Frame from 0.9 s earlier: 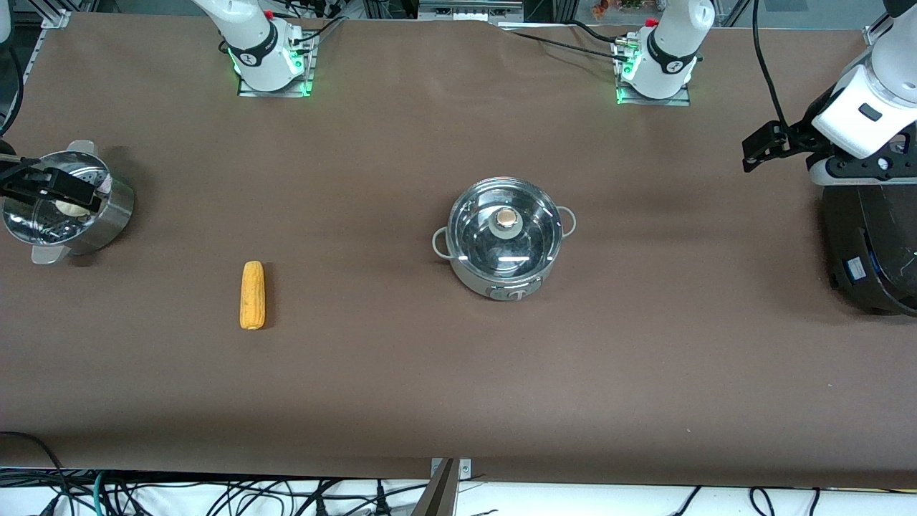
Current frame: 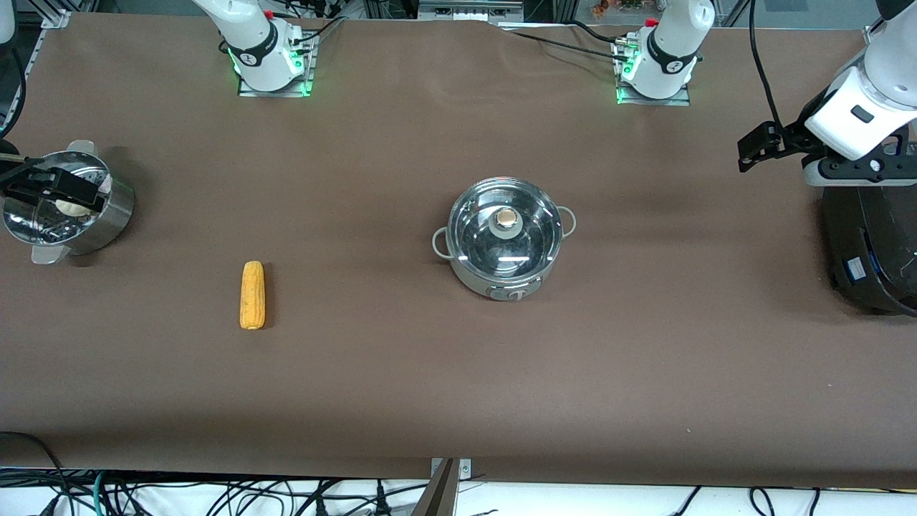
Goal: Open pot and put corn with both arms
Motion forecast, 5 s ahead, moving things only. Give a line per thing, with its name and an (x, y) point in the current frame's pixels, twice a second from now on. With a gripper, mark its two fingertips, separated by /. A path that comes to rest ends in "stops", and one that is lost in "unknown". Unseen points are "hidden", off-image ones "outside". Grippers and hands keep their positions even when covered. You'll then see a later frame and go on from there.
yellow corn cob: (252, 295) (252, 295) (252, 295) (252, 295) (252, 295) (252, 295) (252, 295) (257, 288) (265, 264) (394, 252) (474, 242)
glass pot lid with knob: (504, 228) (504, 228) (504, 228) (504, 228) (504, 228) (504, 228) (504, 228) (526, 232) (642, 257) (652, 272) (653, 282)
robot's left gripper: (741, 166)/(800, 166) (651, 156)/(707, 165) (524, 206)/(575, 204) (487, 235)/(532, 228) (481, 236)/(523, 230) (486, 225)/(525, 222) (491, 221)/(517, 219) (501, 220)/(524, 217) (637, 245)/(664, 249) (670, 273)/(692, 279) (668, 262)/(706, 271)
robot's right gripper: (40, 200)/(98, 206) (41, 200)/(100, 206) (42, 200)/(100, 206) (44, 202)/(103, 207) (149, 277)/(195, 279) (223, 317)/(263, 317) (236, 308)/(272, 307) (246, 302)/(264, 301) (258, 279)/(272, 277) (409, 256)/(425, 256) (469, 252)/(483, 252)

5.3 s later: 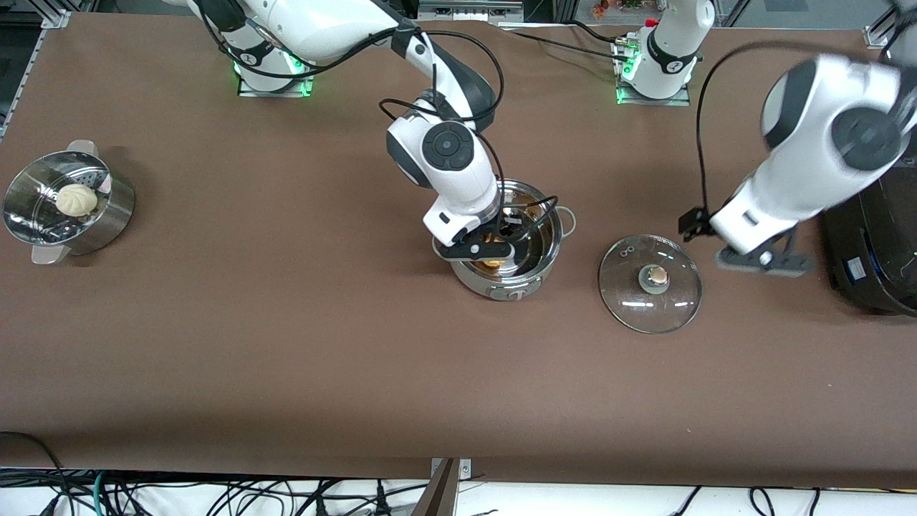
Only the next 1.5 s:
robot's left gripper: (688, 236)/(739, 241) (734, 164)/(792, 165) (739, 181)/(795, 182) (753, 181)/(808, 180)
robot's right gripper: (488, 242)/(502, 241) (488, 244)/(507, 243) (423, 236)/(470, 235) (174, 266)/(225, 277)

